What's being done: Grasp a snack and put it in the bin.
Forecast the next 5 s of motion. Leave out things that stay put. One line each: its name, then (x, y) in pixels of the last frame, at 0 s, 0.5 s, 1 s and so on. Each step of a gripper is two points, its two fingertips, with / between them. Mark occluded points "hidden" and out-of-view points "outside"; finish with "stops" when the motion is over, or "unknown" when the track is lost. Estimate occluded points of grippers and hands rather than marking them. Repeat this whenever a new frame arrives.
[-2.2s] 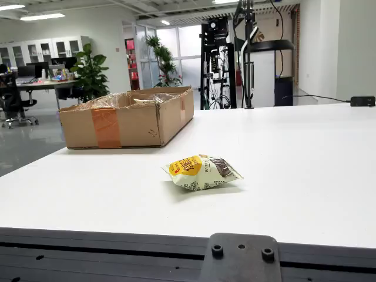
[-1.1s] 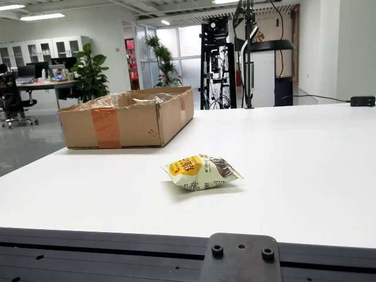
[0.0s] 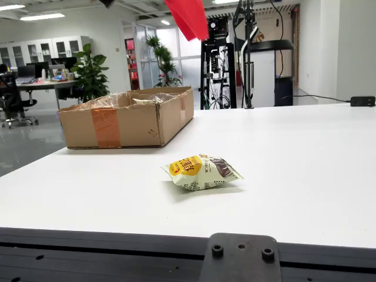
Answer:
gripper with red fingers: (204, 39)/(192, 39) (210, 85)/(197, 79) (203, 107)/(190, 97) (204, 117)/(192, 105) (198, 135)/(187, 121) (201, 145)/(190, 129) (209, 158)/(197, 141) (215, 170)/(202, 152) (215, 178)/(202, 159) (215, 186)/(202, 166) (213, 189)/(203, 173)

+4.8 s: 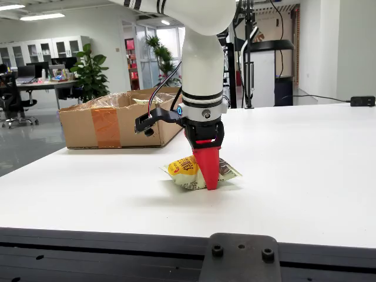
pale green and yellow snack packet: (199, 172) (194, 146) (180, 97) (154, 54) (108, 29) (98, 24) (114, 24) (127, 55) (139, 86) (147, 106) (147, 106)
gripper with red fingers: (211, 189)/(200, 169) (205, 161)/(196, 148) (191, 111)/(183, 103) (164, 67)/(159, 63) (119, 42)/(118, 39) (106, 37)/(106, 35) (122, 30)/(119, 28) (131, 24)/(127, 22) (140, 17)/(135, 15) (146, 12)/(141, 10) outside

